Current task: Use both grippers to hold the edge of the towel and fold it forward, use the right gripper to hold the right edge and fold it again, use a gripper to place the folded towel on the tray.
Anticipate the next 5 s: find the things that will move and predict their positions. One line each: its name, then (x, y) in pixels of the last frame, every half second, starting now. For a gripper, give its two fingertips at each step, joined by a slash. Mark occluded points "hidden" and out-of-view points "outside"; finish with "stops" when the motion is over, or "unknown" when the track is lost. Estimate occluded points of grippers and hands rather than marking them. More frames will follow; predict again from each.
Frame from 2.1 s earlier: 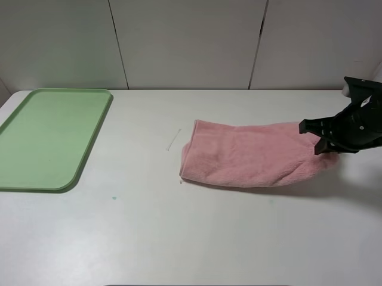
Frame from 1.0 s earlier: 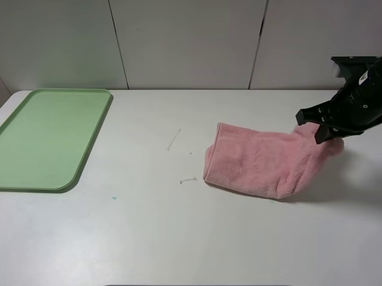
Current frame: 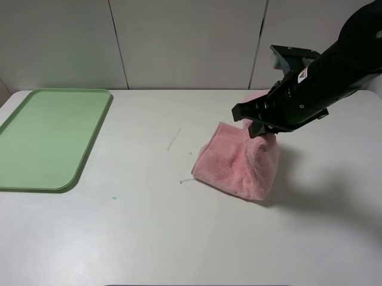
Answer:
pink towel: (241, 157) (235, 158) (235, 159) (233, 159) stops
right gripper: (251, 138)/(253, 134) (231, 136)/(233, 133) (226, 139)/(228, 136) (221, 138)/(221, 134) (217, 136)/(214, 131) (242, 135)/(231, 128) (305, 135)/(276, 126) (340, 135)/(301, 125) outside outside outside

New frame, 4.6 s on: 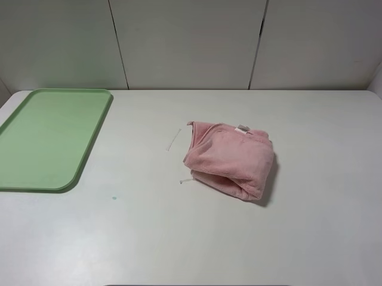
left gripper: outside outside outside outside outside outside (56, 157)/(22, 179) (116, 147)/(76, 164) (173, 140)/(129, 151) (206, 143)/(164, 151) (225, 152)/(183, 156)

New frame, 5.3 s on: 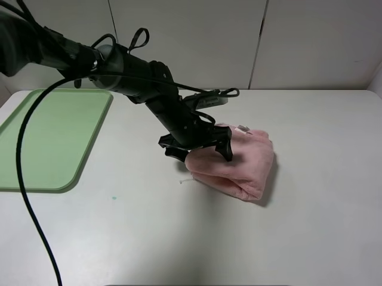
pink towel: (230, 160) (232, 160) (232, 160) (221, 154) (199, 145) (141, 130) (96, 126) (66, 124) (46, 127) (42, 135) (42, 136)
left gripper: (230, 160)/(190, 161) (232, 161)/(192, 161) (216, 166)/(208, 164) (207, 156)/(200, 154) (186, 144)/(180, 142) (131, 127)/(125, 125) (86, 124)/(79, 122) (53, 123)/(47, 122) (35, 125)/(26, 124) (49, 126)/(7, 123) (45, 134)/(3, 131)

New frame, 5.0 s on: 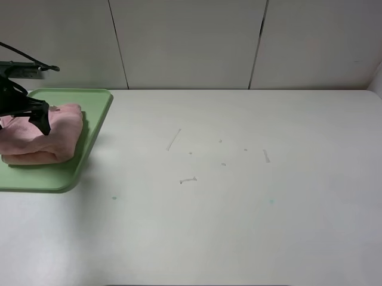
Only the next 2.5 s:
left gripper: (47, 135)/(3, 131) (24, 126)/(1, 125) (11, 120)/(0, 122) outside outside outside

